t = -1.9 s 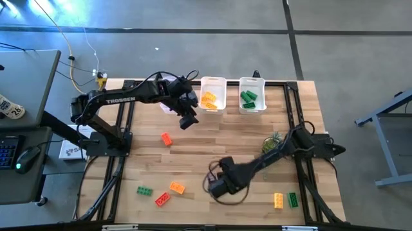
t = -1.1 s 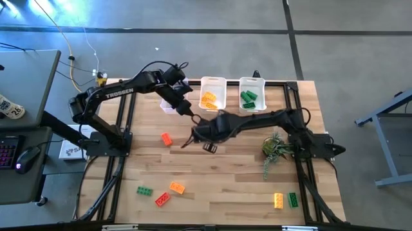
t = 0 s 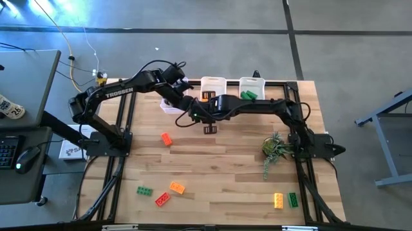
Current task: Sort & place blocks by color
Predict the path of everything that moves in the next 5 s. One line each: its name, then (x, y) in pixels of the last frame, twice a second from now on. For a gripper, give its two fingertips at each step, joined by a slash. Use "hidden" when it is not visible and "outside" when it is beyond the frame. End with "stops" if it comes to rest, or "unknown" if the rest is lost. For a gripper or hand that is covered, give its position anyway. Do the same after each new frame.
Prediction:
robot's left gripper: (189, 111)/(194, 113) (189, 109)/(194, 110) (190, 109)/(193, 110) (190, 106)/(191, 106) (170, 92)/(173, 93) (169, 90)/(171, 92) (169, 87)/(173, 90) (169, 87)/(173, 90) (170, 88)/(174, 91) (172, 89)/(176, 93) (174, 92)/(178, 96)
robot's right gripper: (205, 115)/(205, 110) (199, 112)/(199, 108) (199, 110)/(199, 105) (201, 112)/(201, 103) (202, 113)/(207, 105) (213, 128)/(220, 121) (224, 145)/(233, 140) (230, 160)/(239, 155) (253, 173)/(263, 170) (265, 188)/(276, 187) (272, 195)/(282, 193)

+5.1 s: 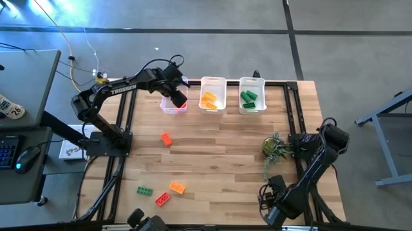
yellow brick: hidden hidden hidden hidden hidden (242, 176) hidden (208, 115) (209, 95) (213, 91) (216, 91)
robot's left gripper: (175, 93)/(179, 97) (175, 93)/(179, 97) (175, 93)/(179, 97) (174, 94)/(178, 98) (174, 94)/(178, 98) (175, 94)/(178, 98) (177, 96)/(180, 101) (174, 102)/(178, 106) (165, 112)/(169, 115) (165, 123)/(169, 128) (164, 130)/(170, 133)
robot's right gripper: (273, 197)/(283, 195) (273, 203)/(283, 201) (275, 207)/(285, 204) (274, 207)/(282, 205) (269, 203)/(274, 201) (244, 187)/(248, 185) (221, 155)/(225, 153) (207, 127)/(209, 125) (209, 101)/(211, 99) (217, 96)/(219, 94) (217, 98)/(221, 93)

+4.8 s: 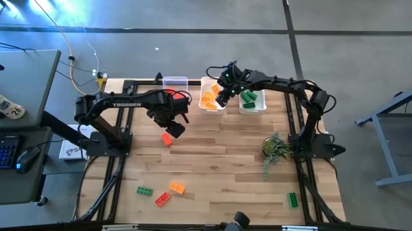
yellow brick: (216, 89) (217, 94) (218, 99) (220, 103) (220, 103) (220, 103) (220, 103) (220, 103) hidden hidden hidden
red brick: (166, 139) (166, 139) (166, 139) (166, 139) (166, 139) (166, 139) (166, 139) (167, 139) hidden (172, 88) (169, 84)
robot's left gripper: (166, 128)/(170, 131) (164, 131)/(171, 132) (165, 128)/(172, 128) (165, 137)/(172, 135) (165, 141)/(171, 139) (163, 141)/(169, 139) (164, 144)/(170, 142) (165, 141)/(170, 141) (169, 121)/(173, 121) (171, 96)/(175, 98) (166, 86)/(171, 88)
robot's right gripper: (217, 98)/(220, 94) (217, 98)/(220, 92) (215, 95)/(218, 89) (215, 95)/(217, 89) (215, 95)/(218, 89) (215, 96)/(218, 89) (215, 96)/(218, 90) (216, 96)/(218, 90) (214, 97)/(217, 91) (208, 105)/(212, 100) (202, 110)/(207, 106)

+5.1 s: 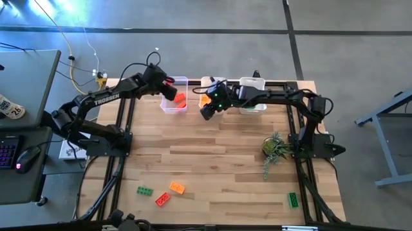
red brick: (168, 83) (169, 95) (170, 105) stops
robot's left gripper: (166, 85)/(170, 88) (167, 85)/(172, 88) (165, 90)/(170, 94) (155, 111)/(160, 116) (148, 130)/(152, 135) (144, 148)/(146, 155) (138, 161)/(139, 168) (133, 174)/(135, 181) (126, 179)/(129, 186) (125, 181)/(127, 190) (138, 186)/(137, 196)
robot's right gripper: (202, 111)/(207, 106) (200, 115)/(206, 111) (199, 119)/(205, 115) (199, 121)/(204, 116) (199, 122)/(204, 116) (200, 127)/(204, 121) (201, 133)/(205, 126) (202, 133)/(205, 127) (202, 134)/(206, 128) (202, 138)/(205, 131) (202, 138)/(205, 131)

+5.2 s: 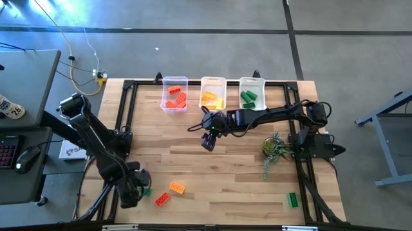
green brick: (144, 191) (144, 191) hidden hidden (160, 153) (167, 129) (174, 114) (179, 111) (181, 109) (183, 108) (186, 107)
robot's left gripper: (139, 185)/(138, 195) (142, 186)/(141, 196) (143, 185)/(142, 194) (145, 186)/(145, 191) (156, 160)/(156, 165) (163, 128)/(165, 132) (174, 113)/(175, 118) (177, 110)/(178, 115) (181, 108)/(182, 113) (185, 107)/(185, 112) (187, 105)/(188, 110)
robot's right gripper: (202, 138)/(205, 131) (202, 135)/(206, 128) (202, 135)/(206, 128) (202, 136)/(206, 129) (201, 135)/(205, 129) (200, 137)/(205, 131) (197, 136)/(202, 131) (185, 115)/(191, 113) (184, 108)/(190, 107) stops

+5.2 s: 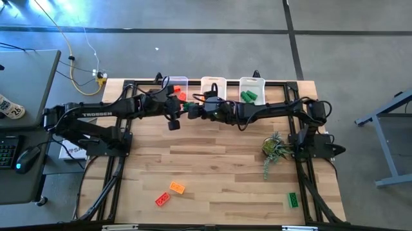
green brick: (187, 107) (192, 107) hidden hidden hidden (247, 98) (248, 100) (248, 101) (248, 101) (248, 101) hidden
robot's left gripper: (188, 104)/(189, 109) (189, 104)/(190, 111) (188, 103)/(190, 112) (185, 107)/(188, 115) (185, 114)/(189, 120) (186, 135)/(188, 142) (181, 155)/(180, 164) (177, 167)/(174, 176) (177, 176)/(174, 185) (177, 182)/(172, 191) (178, 182)/(175, 189)
robot's right gripper: (187, 106)/(191, 106) (190, 107)/(192, 107) (201, 112)/(203, 112) (219, 106)/(221, 104) (246, 96)/(248, 95) (253, 98)/(257, 95) (247, 98)/(253, 94) (232, 96)/(238, 92) (229, 99)/(236, 96) (228, 102)/(235, 99) (227, 105)/(234, 103)

